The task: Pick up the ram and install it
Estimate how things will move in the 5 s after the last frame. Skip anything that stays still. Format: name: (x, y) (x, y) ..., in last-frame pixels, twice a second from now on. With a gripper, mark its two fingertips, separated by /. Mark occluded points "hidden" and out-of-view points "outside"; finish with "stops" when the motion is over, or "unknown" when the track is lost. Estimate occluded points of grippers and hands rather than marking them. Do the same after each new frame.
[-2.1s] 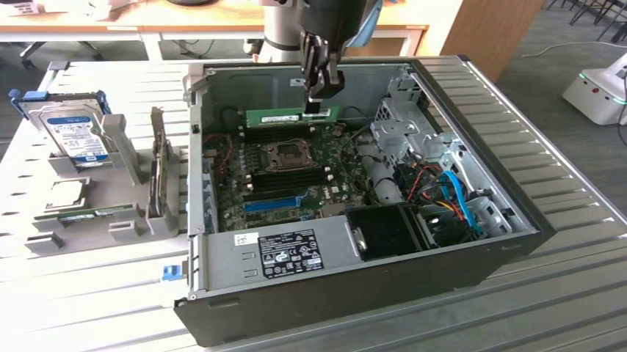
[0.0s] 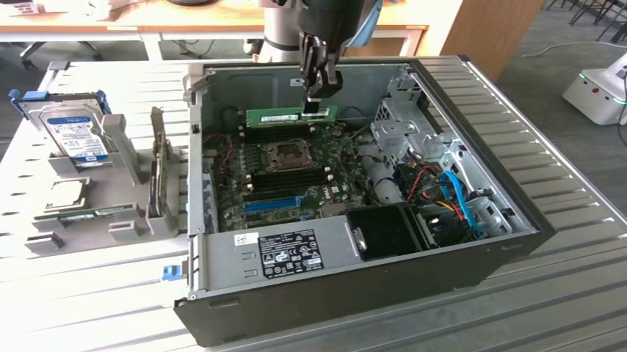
green RAM stick: (291, 117) (291, 117) (291, 117) (291, 117) (291, 121) (290, 125) (290, 129) (290, 132) (289, 136) (289, 139) (289, 143)
black robot gripper: (312, 113)/(311, 110) (312, 113)/(311, 110) (312, 113)/(311, 110) (312, 113)/(311, 110) (311, 117)/(310, 114) (310, 121)/(309, 118) (310, 125)/(309, 122) (309, 129)/(308, 125) (308, 133)/(307, 129) (308, 137)/(307, 133) (308, 141)/(307, 137)

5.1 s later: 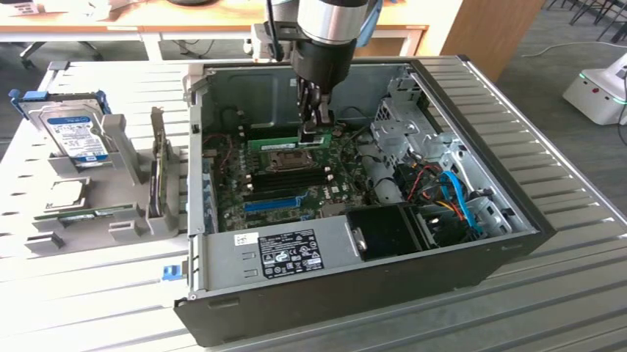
green RAM stick: (289, 144) (289, 148) (289, 151) (289, 155) (289, 157) (288, 158) (288, 160) (288, 161) stops
black robot gripper: (308, 142)/(307, 138) (307, 146)/(306, 142) (306, 149)/(306, 146) (306, 153)/(306, 149) (306, 155)/(306, 151) (306, 156)/(306, 152) (306, 158)/(306, 154) (306, 159)/(306, 156) stops

